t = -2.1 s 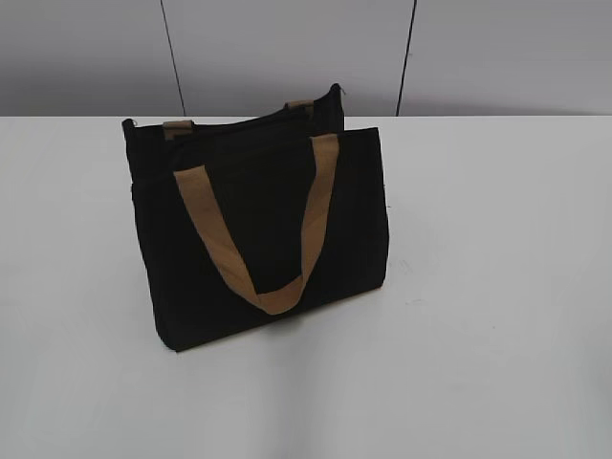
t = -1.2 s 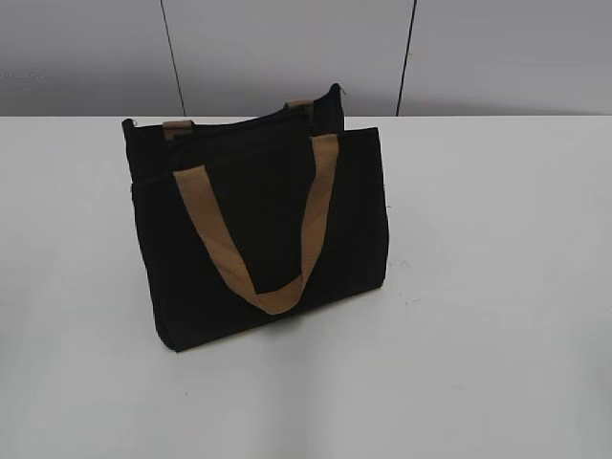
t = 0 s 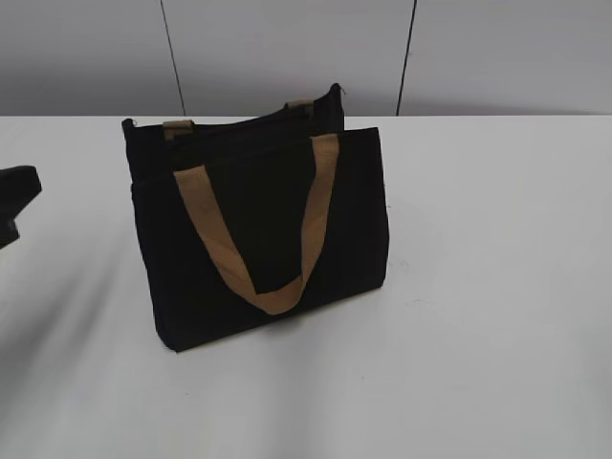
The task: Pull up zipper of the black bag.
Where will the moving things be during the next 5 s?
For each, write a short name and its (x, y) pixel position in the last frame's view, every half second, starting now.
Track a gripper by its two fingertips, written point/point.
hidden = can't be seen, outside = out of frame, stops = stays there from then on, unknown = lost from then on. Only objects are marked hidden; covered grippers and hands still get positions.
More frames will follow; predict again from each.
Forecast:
robot's left gripper: (12, 182)/(43, 184) (83, 247)/(110, 253) (127, 256)/(161, 271) (132, 259)/(166, 272) (143, 247)/(175, 259) (149, 251)/(174, 260) (151, 252)/(173, 260) (152, 249)/(174, 257) (161, 240)/(176, 245) (134, 222)/(137, 223) (79, 138)/(82, 138)

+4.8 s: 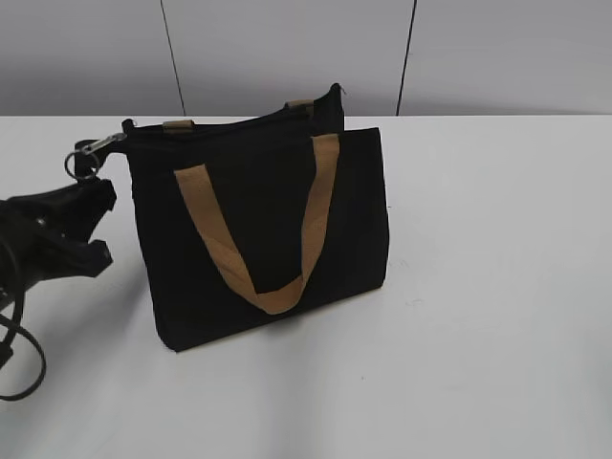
metal zipper pull with ring: (92, 155) (114, 153) (136, 152) (148, 151) stops
robot's left gripper: (97, 171)/(100, 171) (74, 128)/(77, 128) (86, 124)/(89, 125) (80, 118)/(83, 119) (82, 105)/(85, 106) stops
robot's right gripper: outside outside outside outside (487, 254)/(503, 226) (279, 150)/(294, 129) (170, 152)/(185, 132) (146, 193)/(162, 173) (157, 195)/(173, 174) (153, 164)/(169, 144) (145, 166)/(161, 146)

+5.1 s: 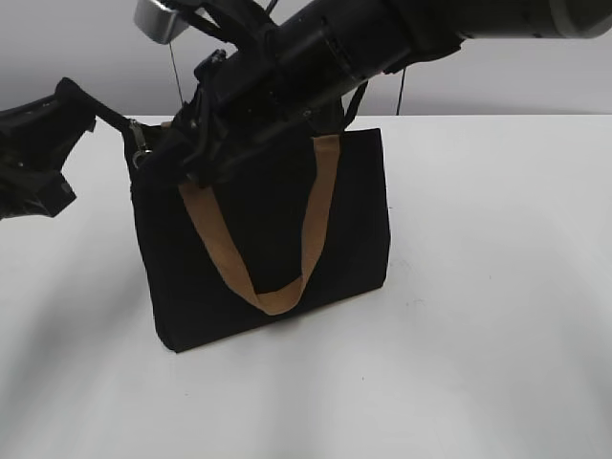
metal zipper pull with ring: (143, 151) (144, 152) (145, 154) (148, 152) (156, 141) (167, 136) (195, 134) (267, 122) (325, 105) (324, 112) (318, 121)
robot's left gripper: (82, 104)/(86, 105) (85, 105)/(89, 106) (85, 106)/(90, 107) (84, 129)/(89, 130) (78, 182)/(80, 182) (69, 203)/(72, 203) (66, 213)/(69, 214) (66, 216)/(69, 217) (68, 217)/(70, 217) (55, 223)/(85, 224) outside/(30, 229)
robot's right gripper: (145, 170)/(161, 150) (135, 163)/(152, 147) (145, 154)/(147, 152) (163, 147)/(163, 147) (188, 122)/(188, 122) (192, 114)/(192, 114) (225, 113)/(225, 113) (308, 107)/(308, 107) (356, 92)/(356, 92) (345, 109)/(367, 104) (376, 135)/(401, 127)

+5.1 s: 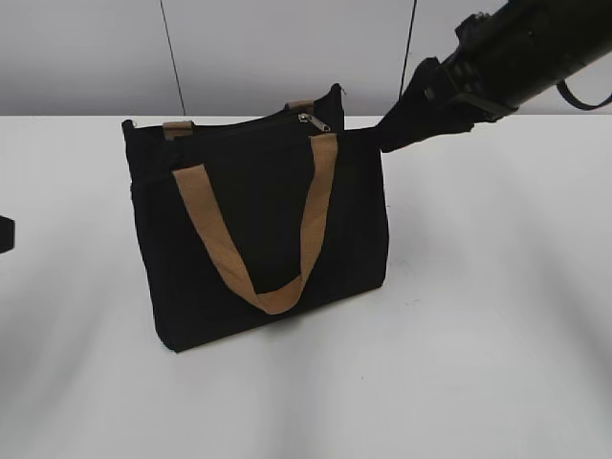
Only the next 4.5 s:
robot's left gripper: outside/(3, 232) outside outside stops
robot's right gripper: (387, 146)/(414, 137) (493, 212)/(527, 191) outside outside stops

